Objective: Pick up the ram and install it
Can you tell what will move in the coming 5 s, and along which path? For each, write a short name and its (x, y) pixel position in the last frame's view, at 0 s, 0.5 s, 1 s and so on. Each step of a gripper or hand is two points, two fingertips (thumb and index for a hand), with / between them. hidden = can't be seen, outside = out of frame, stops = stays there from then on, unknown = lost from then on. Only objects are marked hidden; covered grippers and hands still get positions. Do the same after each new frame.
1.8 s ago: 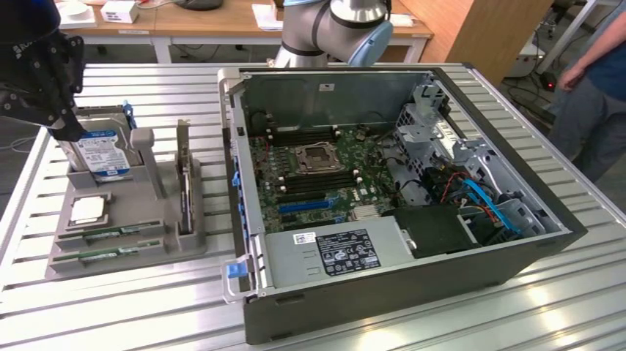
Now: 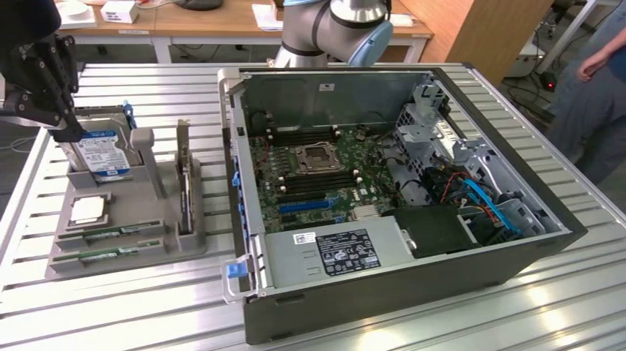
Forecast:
human hand: (579, 77)/(586, 81) (570, 79)/(577, 83) (561, 80)/(567, 86) (552, 82)/(558, 89) (545, 83)/(551, 91) outside outside outside outside outside outside
gripper: (71, 139)/(71, 139) (71, 139)/(71, 139) (73, 137)/(69, 141) (76, 135)/(67, 145) (77, 136)/(68, 146) (77, 136)/(68, 146) (78, 137)/(69, 148) (78, 137)/(69, 148) (79, 139)/(70, 149) (81, 142)/(72, 152) (82, 144)/(74, 155)

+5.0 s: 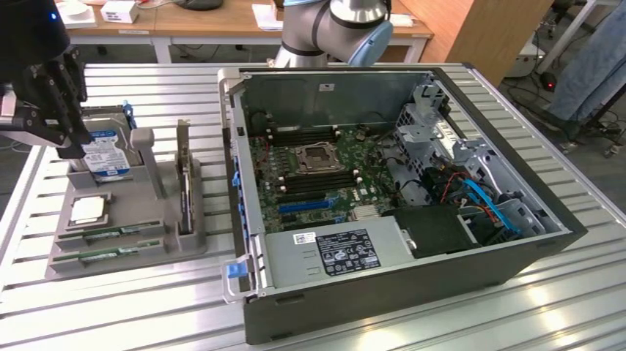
gripper: (82, 144)/(74, 155) (84, 147)/(76, 157) (85, 149)/(77, 159) (87, 151)/(78, 161) (88, 153)/(80, 163) (89, 154)/(81, 164) (90, 155)/(82, 165) (90, 156)/(81, 166) (87, 159)/(79, 169) (85, 162)/(77, 173) (83, 165)/(75, 176)

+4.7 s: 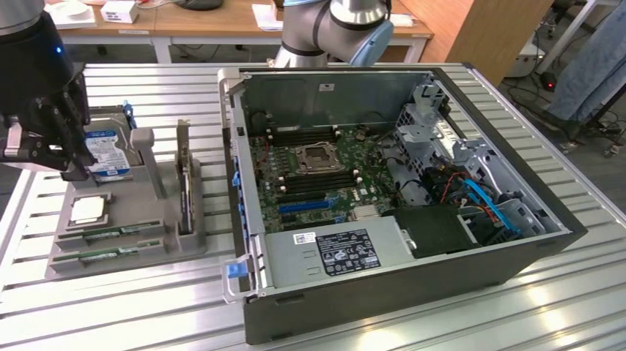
gripper: (84, 164)/(76, 174) (82, 166)/(74, 177) (81, 168)/(72, 179) (82, 170)/(74, 180) (85, 173)/(77, 184) (87, 176)/(79, 187) (89, 179)/(81, 190) (91, 182)/(83, 192) (93, 184)/(85, 195) (95, 187)/(87, 197) (97, 189)/(89, 200)

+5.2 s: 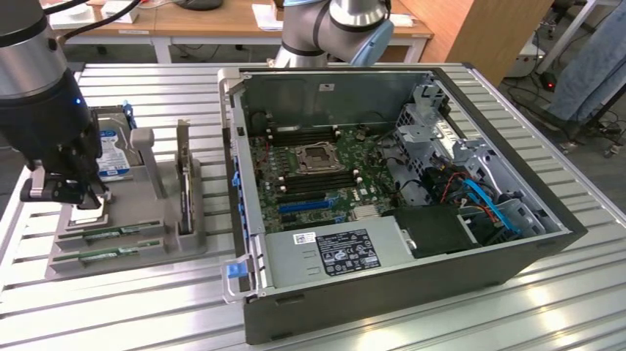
gripper: (97, 190)/(90, 201) (99, 193)/(92, 203) (100, 194)/(92, 204) (99, 196)/(92, 206) (97, 199)/(90, 210) (96, 202)/(88, 213) (95, 202)/(88, 213) (95, 202)/(88, 213) (96, 203)/(89, 215) (98, 206)/(92, 217) (100, 209)/(94, 220)

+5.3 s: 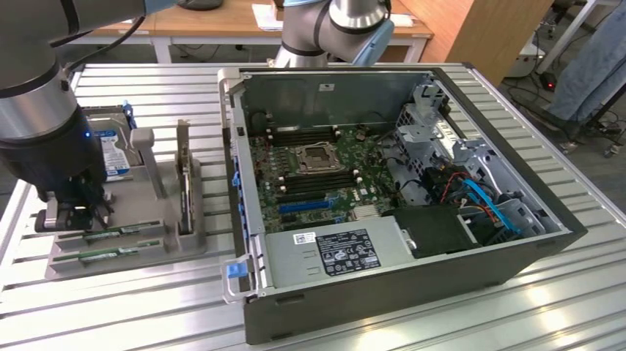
gripper: (102, 210)/(95, 221) (103, 212)/(97, 223) (103, 213)/(96, 224) (102, 215)/(95, 226) (101, 215)/(95, 226) (101, 215)/(95, 227) (101, 216)/(95, 227) (102, 217)/(97, 229) (104, 220)/(99, 231) stops

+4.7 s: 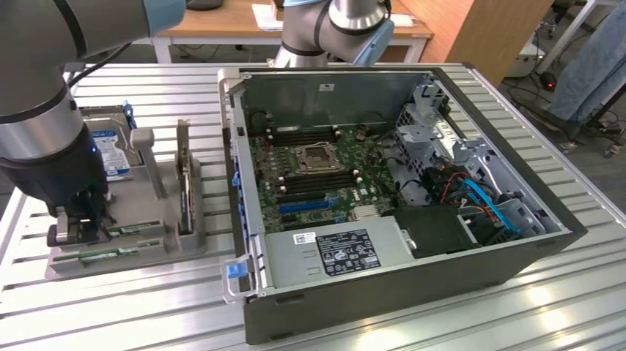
gripper: (105, 221)/(100, 232) (107, 223)/(101, 234) (109, 226)/(104, 237) (110, 228)/(105, 239) (111, 228)/(106, 239) (110, 229)/(105, 240) (112, 230)/(107, 241) (113, 232)/(108, 243) (114, 233)/(109, 244) stops

